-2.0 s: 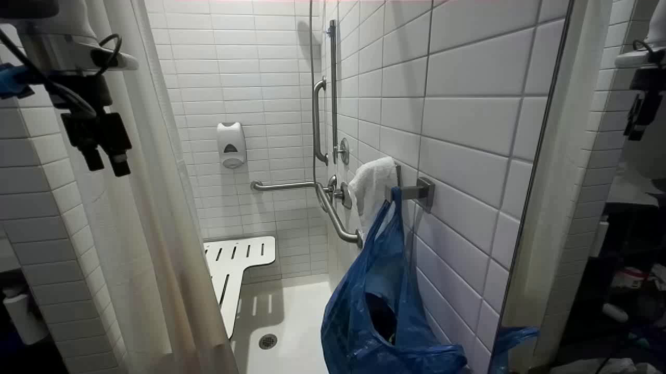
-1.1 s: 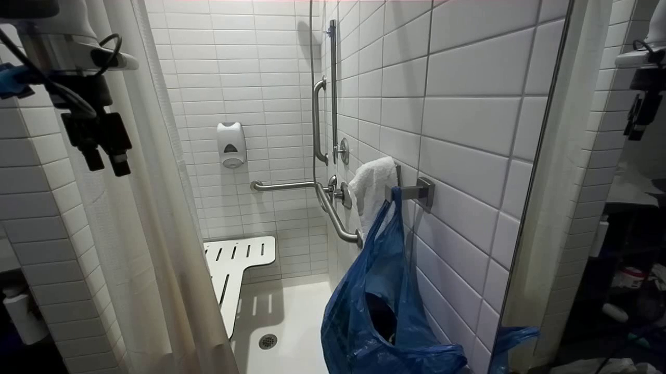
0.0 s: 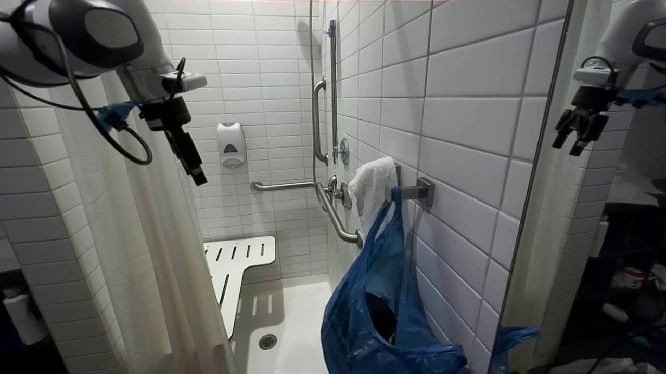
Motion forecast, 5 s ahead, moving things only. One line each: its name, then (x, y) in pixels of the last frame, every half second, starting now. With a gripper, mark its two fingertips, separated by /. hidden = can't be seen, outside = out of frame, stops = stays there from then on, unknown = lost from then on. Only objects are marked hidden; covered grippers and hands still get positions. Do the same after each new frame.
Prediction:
gripper: (204, 186)/(194, 176) (218, 196)/(218, 182) (232, 199)/(243, 181) (246, 203)/(265, 184) (256, 208)/(280, 188) (256, 208)/(280, 188) (288, 193)/(310, 168) (319, 196)/(336, 167) (343, 187)/(358, 156) (347, 163)/(358, 130) (346, 154)/(355, 122)

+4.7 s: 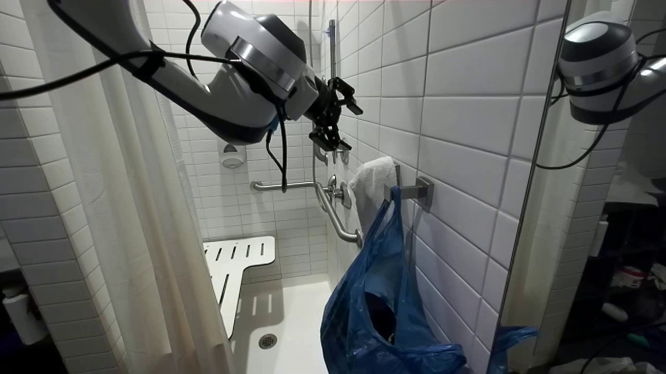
gripper: (350, 149)/(360, 116) (343, 158)/(352, 127) (343, 158)/(352, 127) (337, 157)/(345, 126) (324, 159)/(331, 129) (321, 175)/(330, 147) (327, 188)/(338, 161) (337, 199)/(351, 172) (345, 194)/(361, 168) (364, 163)/(375, 136) (358, 134)/(363, 107)

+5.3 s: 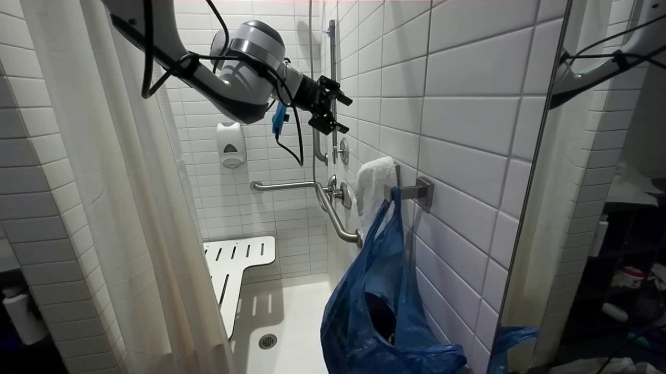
gripper: (348, 130)/(351, 105) (332, 146)/(334, 122) (323, 160)/(326, 135) (324, 160)/(326, 136) (324, 160)/(326, 136) (323, 161)/(326, 137) (323, 171)/(327, 147) (332, 188)/(337, 163) (354, 177)/(364, 151) (367, 164)/(374, 136) (358, 152)/(360, 125)

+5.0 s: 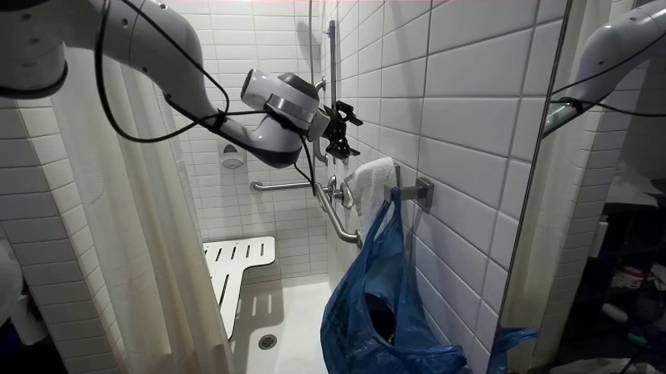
gripper: (358, 152)/(360, 125) (332, 171)/(331, 145) (313, 167)/(310, 142) (312, 205)/(315, 177) (327, 227)/(336, 197) (338, 229)/(346, 197) (343, 229)/(348, 195) (363, 221)/(365, 183) stops

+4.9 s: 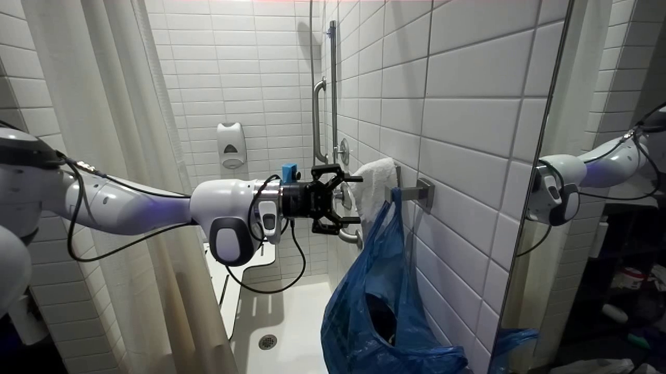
gripper: (360, 219)/(362, 181) (360, 219)/(362, 181) (364, 219)/(366, 180) (359, 201)/(358, 160) (300, 201)/(298, 167) (292, 209)/(292, 174) (315, 229)/(319, 191) (344, 247)/(351, 205) (348, 245)/(356, 203) (352, 235)/(360, 193) (350, 225)/(357, 183)

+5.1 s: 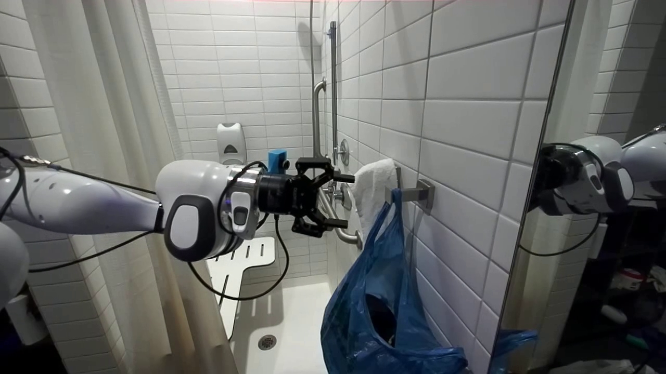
gripper: (349, 224)/(356, 182) (359, 226)/(365, 179) (402, 234)/(403, 167) (402, 201)/(375, 84) (380, 173)/(358, 78) (323, 183)/(315, 133) (284, 187)/(282, 148) (278, 186)/(275, 148) (283, 197)/(284, 158) (296, 205)/(300, 166) (298, 209)/(303, 169)

